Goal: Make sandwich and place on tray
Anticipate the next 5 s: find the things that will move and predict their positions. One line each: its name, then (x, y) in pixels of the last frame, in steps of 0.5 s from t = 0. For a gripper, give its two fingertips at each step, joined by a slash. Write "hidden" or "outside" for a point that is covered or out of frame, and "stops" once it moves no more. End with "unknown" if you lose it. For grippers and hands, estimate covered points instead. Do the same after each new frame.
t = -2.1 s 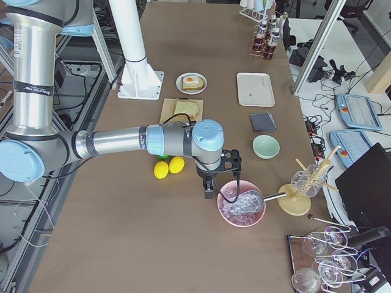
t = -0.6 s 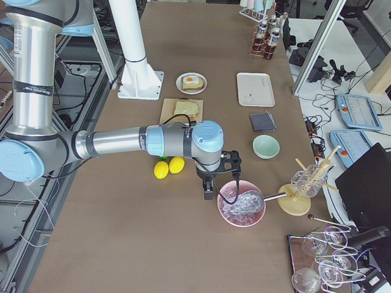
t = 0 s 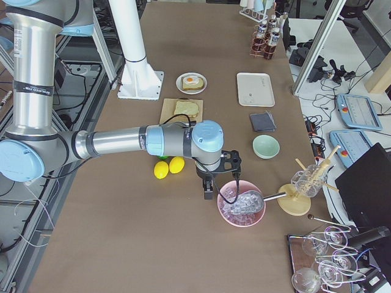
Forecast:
robot's left gripper: outside outside outside outside outside outside outside outside outside outside (221, 1)/(222, 4)
robot's right gripper: (207, 173)/(208, 195) (206, 173)/(207, 195) (205, 173)/(206, 195) (205, 173)/(206, 195) (205, 174)/(206, 196) (205, 174)/(206, 196) (205, 173)/(206, 195) (205, 173)/(206, 195) (207, 172)/(208, 194) (217, 163)/(218, 184) (231, 136)/(233, 155)

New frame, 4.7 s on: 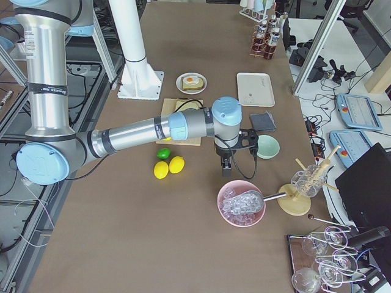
robot's left gripper: outside/(220, 0) (223, 4)/(224, 7) (224, 15)/(226, 17) (219, 23)/(220, 25) (209, 33)/(208, 34) (199, 37)/(200, 36) (194, 36)/(194, 34) stops
robot's right gripper: (225, 151)/(227, 171) (232, 124)/(233, 142) (228, 107)/(227, 123) (218, 97)/(217, 112) (210, 89)/(208, 104) (208, 88)/(205, 103) (205, 87)/(204, 102) (197, 90)/(196, 105) (189, 95)/(189, 109) (185, 100)/(185, 114) (185, 105)/(185, 118)

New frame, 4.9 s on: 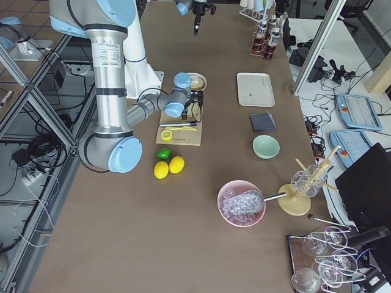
plain bread slice: (186, 109) (187, 108) (187, 106) (188, 98) (190, 91) (191, 86) (192, 81) stops
robot's right gripper: (185, 104)/(185, 117) (185, 108)/(185, 118) (186, 110)/(186, 112) (188, 103)/(188, 104) (189, 88)/(189, 90) (188, 80)/(188, 82) (190, 78)/(190, 79) (193, 78)/(194, 79) (195, 82)/(195, 84) stops

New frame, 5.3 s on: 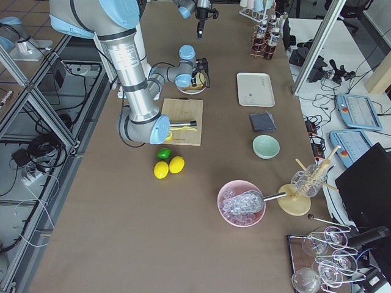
robot's left gripper: (197, 40)/(198, 39) (197, 40)/(199, 39) (198, 40)/(199, 39) (198, 42)/(199, 41) (198, 48)/(199, 47) (196, 54)/(197, 54) (191, 61)/(192, 62) (190, 67)/(190, 68) (189, 72)/(189, 73) (189, 75)/(189, 75) (190, 76)/(190, 76)
robot's right gripper: (193, 79)/(194, 84) (193, 73)/(195, 85) (195, 68)/(198, 81) (203, 64)/(205, 79) (203, 56)/(205, 73) (203, 55)/(204, 73) (204, 57)/(205, 75) stops

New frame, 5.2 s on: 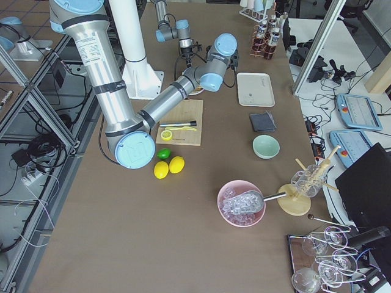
plain bread slice: (193, 81) hidden hidden hidden hidden (227, 74) (243, 75) (259, 76) (259, 79) (258, 82) (257, 85)
round white plate: (191, 83) (196, 81) (201, 79) (210, 79) (218, 78) (227, 78) (243, 79) (259, 80) (259, 83) (258, 85) (257, 88)
bread slice with fried egg: (192, 83) hidden hidden hidden hidden (227, 78) (243, 79) (259, 80) (259, 83) (258, 85) (257, 88)
robot's left gripper: (190, 76)/(190, 76) (191, 74)/(191, 75) (197, 71)/(197, 71) (203, 70)/(203, 70) (211, 66)/(211, 67) (218, 68)/(218, 68) (231, 72)/(231, 72) (245, 74)/(246, 74) (247, 76)/(248, 76) (245, 79)/(245, 79) (244, 79)/(246, 79)
robot's right gripper: (206, 59)/(207, 77) (206, 59)/(207, 77) (207, 57)/(207, 75) (214, 59)/(215, 77) (224, 57)/(224, 75) (230, 59)/(231, 77) stops

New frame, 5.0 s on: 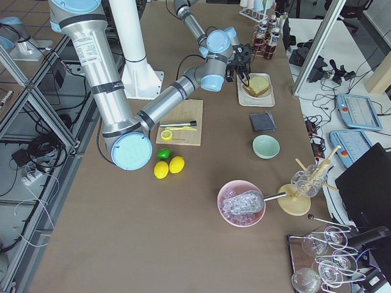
robot's left gripper: (243, 79)/(246, 79) (241, 76)/(250, 77) (242, 68)/(250, 70) (236, 58)/(244, 59) (229, 46)/(236, 47) (226, 34)/(231, 35) (227, 17)/(230, 21) outside/(228, 5) outside outside outside
robot's right gripper: (232, 60)/(232, 78) (232, 59)/(232, 77) (232, 59)/(232, 77) (232, 59)/(232, 77) (236, 63)/(236, 81) (234, 87)/(236, 105) (226, 125)/(231, 142) (219, 160)/(225, 178) (208, 182)/(214, 203) (201, 190)/(203, 213) (202, 185)/(202, 208)

